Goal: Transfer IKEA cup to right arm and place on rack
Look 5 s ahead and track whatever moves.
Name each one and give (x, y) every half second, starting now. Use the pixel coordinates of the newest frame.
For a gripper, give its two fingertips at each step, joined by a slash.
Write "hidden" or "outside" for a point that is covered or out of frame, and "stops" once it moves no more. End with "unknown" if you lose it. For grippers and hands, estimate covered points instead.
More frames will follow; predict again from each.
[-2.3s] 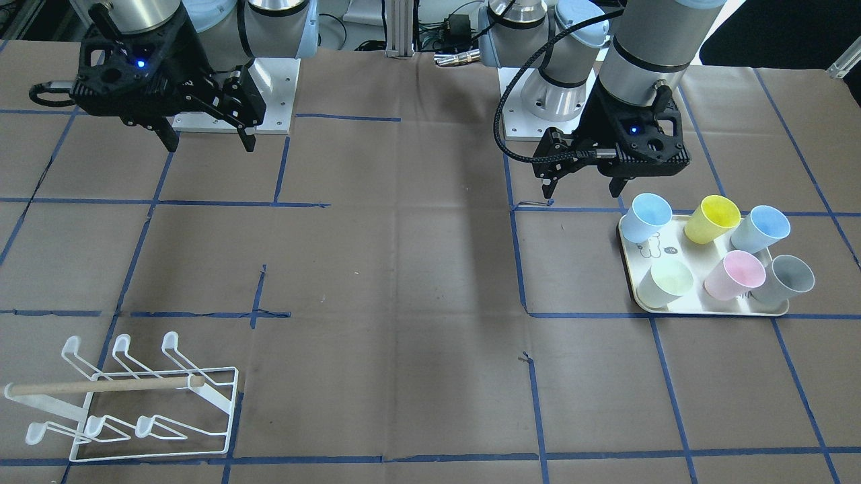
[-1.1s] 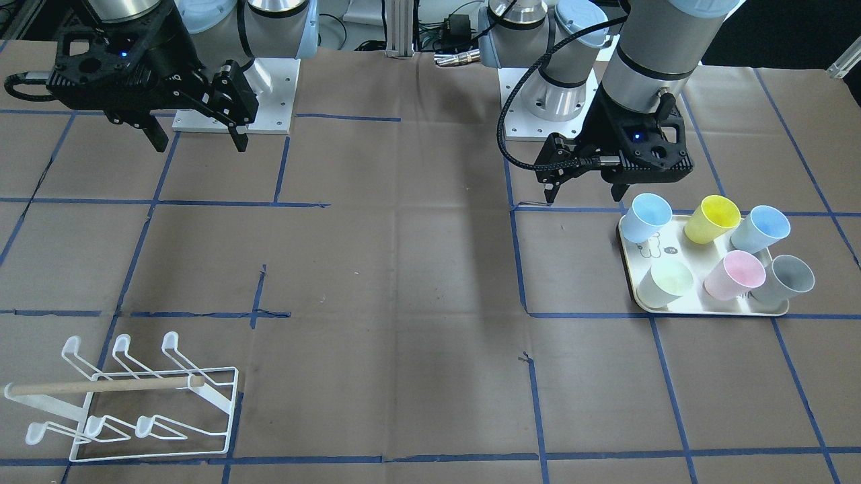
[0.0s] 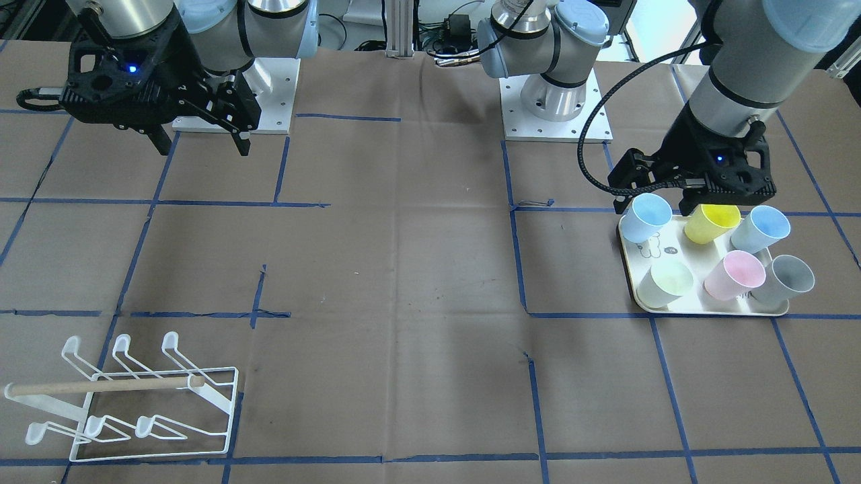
white cup: (665, 282) (665, 282) (665, 282) (665, 282) (665, 282) (665, 282) (677, 275) (696, 257) (687, 256) (621, 303) (556, 296)
robot's left gripper: (680, 211)/(621, 210) (727, 230)/(673, 226) (704, 249)/(656, 248) (677, 282)/(632, 280) (671, 283)/(626, 282) (660, 272)/(630, 271) (656, 266)/(655, 266) (701, 235)/(699, 234) (684, 232)/(683, 232) (613, 279)/(612, 279) (502, 283)/(500, 282)

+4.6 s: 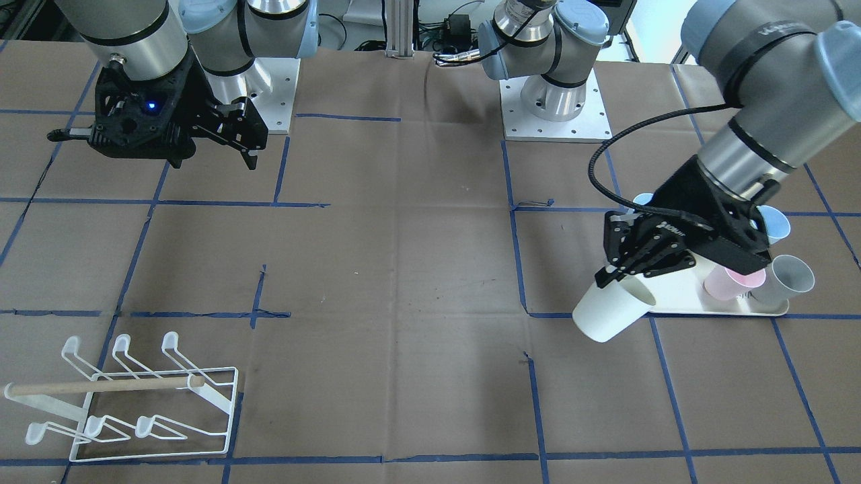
white cup: (613, 308) (548, 294) (483, 281) (445, 272) (440, 271) (435, 269) (430, 267) stops
robot's left gripper: (602, 283)/(601, 282) (489, 279)/(487, 278) (441, 251)/(440, 250) (433, 241)/(431, 240) (431, 243)/(429, 242) (427, 242)/(425, 241) (419, 238)/(418, 237) stops
robot's right gripper: (251, 164)/(184, 163) (253, 162)/(185, 161) (269, 174)/(203, 177) (304, 179)/(244, 187) (318, 188)/(285, 200) (310, 212)/(307, 218) (312, 242)/(319, 244) (329, 259)/(332, 254) (353, 264)/(352, 256) (388, 265)/(380, 255) (396, 267)/(387, 257)

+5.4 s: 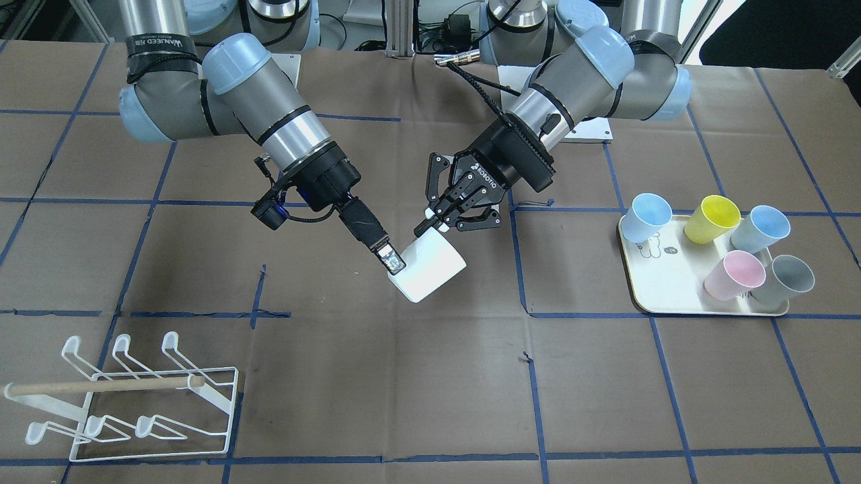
white cup: (428, 266) (428, 266) (428, 266) (427, 265) (427, 265) (427, 265) (428, 264) (428, 262) (396, 274) (360, 287) (324, 301)
robot's left gripper: (417, 237)/(416, 236) (417, 237)/(415, 236) (417, 237)/(415, 235) (416, 236)/(415, 235) (416, 236)/(415, 234) (416, 235)/(415, 234) (416, 235)/(415, 234) (421, 240)/(413, 231) (451, 242)/(409, 203) (498, 229)/(448, 195) (544, 197)/(496, 178)
robot's right gripper: (398, 268)/(389, 258) (409, 267)/(398, 258) (422, 275)/(409, 264) (425, 280)/(412, 268) (425, 281)/(413, 270) (427, 282)/(418, 273) (427, 281)/(418, 272) (427, 281)/(417, 272) (427, 281)/(417, 272) (409, 292)/(401, 282) (334, 319)/(325, 314)

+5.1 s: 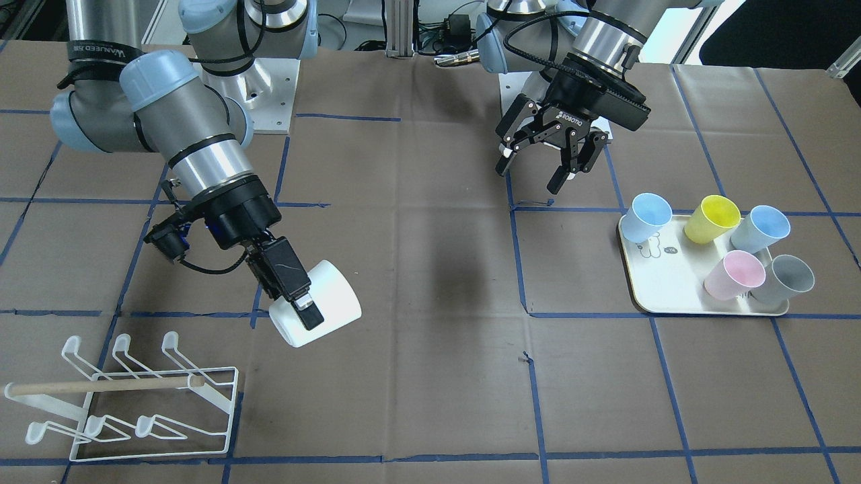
white cup: (315, 304) (230, 343) (146, 383) (98, 411) (97, 425) (96, 439) (101, 437) (107, 433) (114, 433) (122, 434) (134, 435)
robot's left gripper: (548, 193)/(501, 177) (570, 173)/(523, 171) (594, 153)/(544, 156) (609, 146)/(553, 152) (613, 152)/(555, 155) (616, 163)/(556, 166) (632, 169)/(571, 167) (690, 172)/(637, 170) (693, 152)/(647, 152) (675, 166)/(631, 167) (654, 193)/(613, 194)
robot's right gripper: (315, 323)/(304, 321) (227, 349)/(197, 356) (136, 391)/(86, 398) (102, 428)/(48, 431) (104, 452)/(48, 454) (112, 453)/(56, 454) (107, 453)/(52, 453) (121, 447)/(69, 447) (127, 447)/(75, 446) (135, 447)/(85, 447) (148, 441)/(99, 442)

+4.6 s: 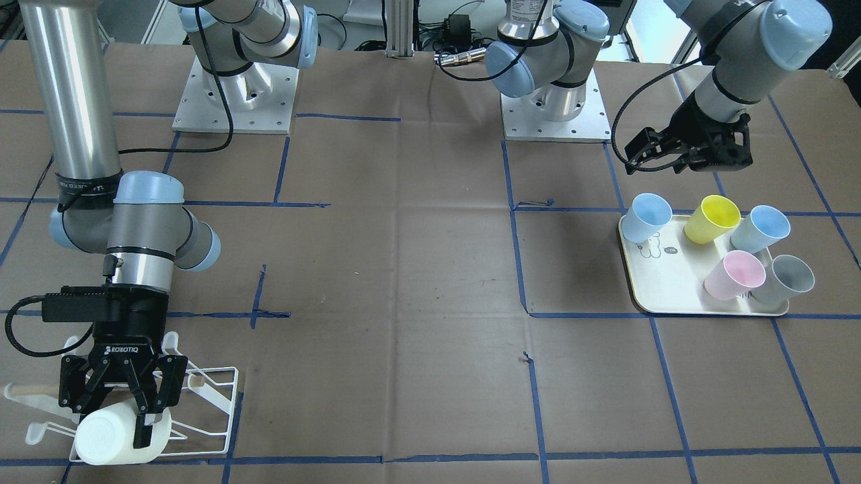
white cup: (122, 434) (136, 435) (149, 436) stops
light blue cup: (646, 218) (646, 218) (646, 218) (655, 215) (677, 208) (699, 201) (709, 212) (691, 262) (672, 312) (599, 326) (545, 307)
robot's left gripper: (672, 170)/(629, 171) (653, 195)/(612, 196) (646, 204)/(607, 206) (648, 205)/(613, 206) (643, 210)/(639, 210) (670, 206)/(669, 206) (710, 180)/(708, 180) (708, 219)/(706, 219) (650, 290)/(648, 290) (555, 309)/(553, 308) (488, 277)/(486, 276)
robot's right gripper: (137, 446)/(86, 446) (149, 441)/(100, 442) (165, 433)/(98, 434) (153, 429)/(81, 430) (128, 403)/(47, 407) (152, 373)/(77, 383) (215, 349)/(167, 371) (277, 336)/(254, 355) (311, 319)/(302, 328) (350, 296)/(342, 303) (357, 292)/(348, 299)

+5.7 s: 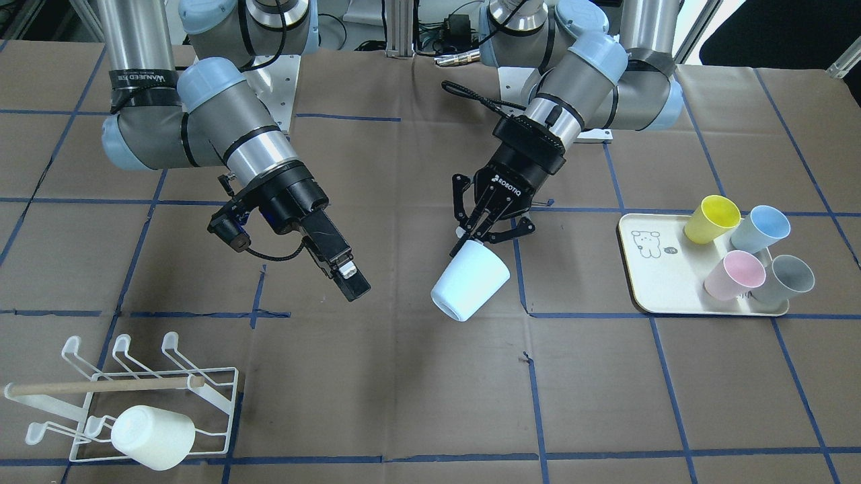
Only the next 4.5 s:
light blue cup: (470, 281) (449, 285) (428, 289) (422, 290) stops
robot's left gripper: (453, 259)/(452, 258) (421, 265)/(420, 264) (408, 269)/(407, 268) (408, 267)/(406, 266) (408, 266)/(407, 265) (407, 267)/(406, 265) (407, 267)/(405, 266) (407, 267)/(406, 266) (421, 271)/(397, 254) (453, 267)/(399, 232)
robot's right gripper: (363, 291)/(357, 295) (384, 287)/(376, 290) (401, 290)/(391, 292) (404, 293)/(394, 294) (410, 295)/(401, 295) (418, 298)/(407, 298) (423, 296)/(412, 296) stops

